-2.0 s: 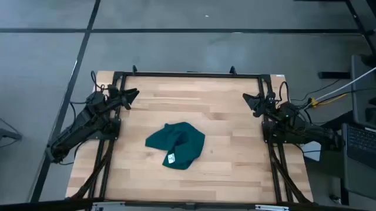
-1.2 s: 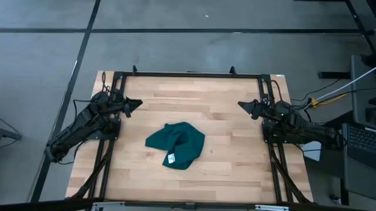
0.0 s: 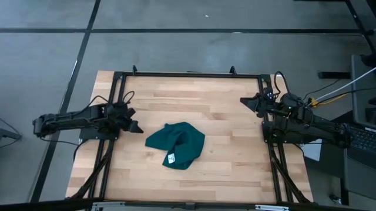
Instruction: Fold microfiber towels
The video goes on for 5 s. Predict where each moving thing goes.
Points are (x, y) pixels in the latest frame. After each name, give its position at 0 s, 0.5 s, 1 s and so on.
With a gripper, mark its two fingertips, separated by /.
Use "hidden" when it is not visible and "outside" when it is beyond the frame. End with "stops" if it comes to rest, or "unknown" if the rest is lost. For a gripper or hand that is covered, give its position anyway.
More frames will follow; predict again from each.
dark green microfiber towel: (178, 144) (178, 144) (178, 144) (178, 144) (181, 143) (183, 141) (179, 135) (173, 123) (170, 107) (179, 95) (200, 73)
robot's left gripper: (140, 132)/(143, 133) (137, 136)/(142, 136) (145, 140)/(150, 140) (148, 144)/(151, 145) (155, 140)/(155, 140) (162, 123)/(162, 123) (166, 105)/(166, 105) (171, 89)/(171, 89) (169, 73)/(169, 73) (190, 62)/(190, 62) (194, 45)/(194, 45)
robot's right gripper: (240, 101)/(240, 99) (241, 100)/(240, 98) (242, 98)/(241, 96) (242, 98)/(242, 96) (241, 99)/(241, 97) (223, 112)/(222, 111) (199, 113)/(199, 110) (196, 109)/(195, 107) (196, 112)/(195, 110) (195, 108)/(195, 105) (195, 106)/(195, 103)

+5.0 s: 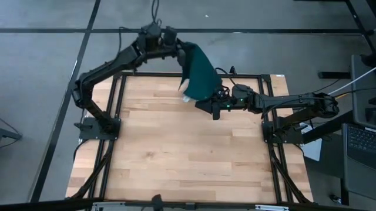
dark green microfiber towel: (200, 73) (173, 86) (147, 99) (143, 108) (172, 113) (193, 118) stops
robot's left gripper: (194, 45)/(194, 45) (174, 50)/(174, 50) (126, 61)/(126, 61) (148, 74)/(148, 74) (202, 98)/(202, 98) (205, 90)/(204, 91) (190, 88)/(189, 89) (182, 102)/(183, 105) (197, 112)/(195, 112) (171, 90)/(173, 93) (174, 91)/(176, 93)
robot's right gripper: (195, 106)/(195, 103) (195, 105)/(195, 102) (195, 104)/(196, 101) (195, 103)/(195, 101) (196, 106)/(195, 103) (197, 104)/(196, 102) (197, 100)/(197, 99) stops

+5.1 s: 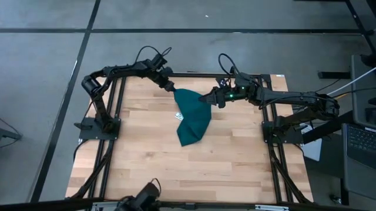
robot's left gripper: (175, 89)/(177, 91) (171, 95)/(174, 96) (177, 92)/(180, 92) (175, 93)/(179, 94) (181, 97)/(183, 99) (183, 96)/(185, 98) (184, 96)/(186, 98) (185, 93)/(187, 95) (182, 97)/(184, 99) stops
robot's right gripper: (198, 100)/(198, 99) (198, 98)/(198, 97) (198, 97)/(198, 96) (198, 97)/(198, 96) (199, 95)/(199, 94) (199, 95)/(199, 94) (199, 95)/(199, 94) (199, 94)/(199, 94) (200, 99)/(201, 98) (210, 105)/(213, 104) (204, 106)/(207, 105)

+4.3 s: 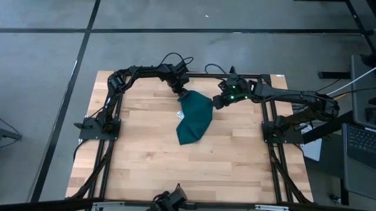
dark green microfiber towel: (195, 116) (195, 116) (195, 116) (195, 116) (194, 116) (196, 112) (195, 111) (185, 117) (179, 119) stops
robot's left gripper: (181, 97)/(184, 100) (182, 97)/(184, 99) (182, 97)/(184, 99) (182, 97)/(184, 99) (183, 97)/(185, 98) (184, 84)/(184, 84) (170, 57)/(170, 57) (160, 52)/(160, 52) (160, 54)/(160, 54) (151, 77)/(151, 77) (151, 109)/(152, 111)
robot's right gripper: (208, 105)/(211, 104) (206, 107)/(209, 106) (208, 109)/(211, 108) (210, 106)/(215, 105) (203, 100)/(204, 100) (202, 90)/(202, 90) (207, 78)/(207, 78) (177, 110)/(177, 110) (162, 123)/(165, 118) (178, 106)/(181, 101) (182, 117)/(184, 114)

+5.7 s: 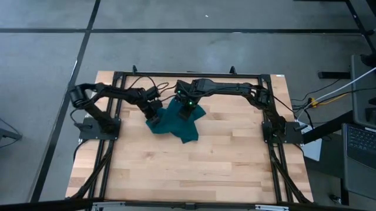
robot's left gripper: (159, 124)/(160, 125) (161, 131)/(161, 131) (161, 128)/(161, 129) (155, 114)/(157, 116) (156, 107)/(158, 108) (157, 105)/(159, 106) (157, 106)/(159, 107) (156, 105)/(158, 107) (158, 104)/(160, 105) (161, 97)/(163, 98) (161, 88)/(163, 88)
robot's right gripper: (183, 115)/(183, 115) (189, 124)/(189, 124) (188, 109)/(189, 108) (202, 108)/(205, 106) (202, 112)/(205, 111) (198, 116)/(201, 115) (197, 115)/(197, 115) (197, 113)/(197, 113) (195, 106)/(195, 106) (196, 102)/(196, 102) (199, 127)/(199, 127)

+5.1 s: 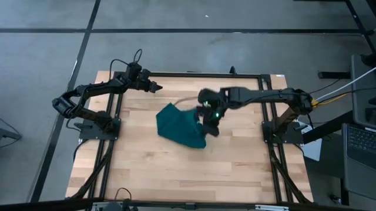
dark green microfiber towel: (182, 126) (184, 131) (183, 136) (178, 124) (179, 117) (179, 132) (176, 115) (189, 141) stops
robot's left gripper: (161, 87)/(163, 88) (162, 88)/(164, 88) (165, 83)/(166, 83) (169, 80)/(169, 80) (171, 83)/(171, 83) (170, 81)/(170, 82) (170, 82)/(170, 82) (170, 81)/(170, 82) (173, 97)/(174, 97) (188, 109)/(189, 110) (187, 115)/(188, 118)
robot's right gripper: (201, 137)/(201, 137) (209, 158)/(209, 158) (187, 133)/(187, 133) (174, 95)/(174, 95) (166, 110)/(166, 110) (206, 142)/(206, 142) (178, 106)/(178, 106) (222, 130)/(222, 130) (209, 126)/(209, 126) (205, 126)/(205, 126) (203, 126)/(203, 126)

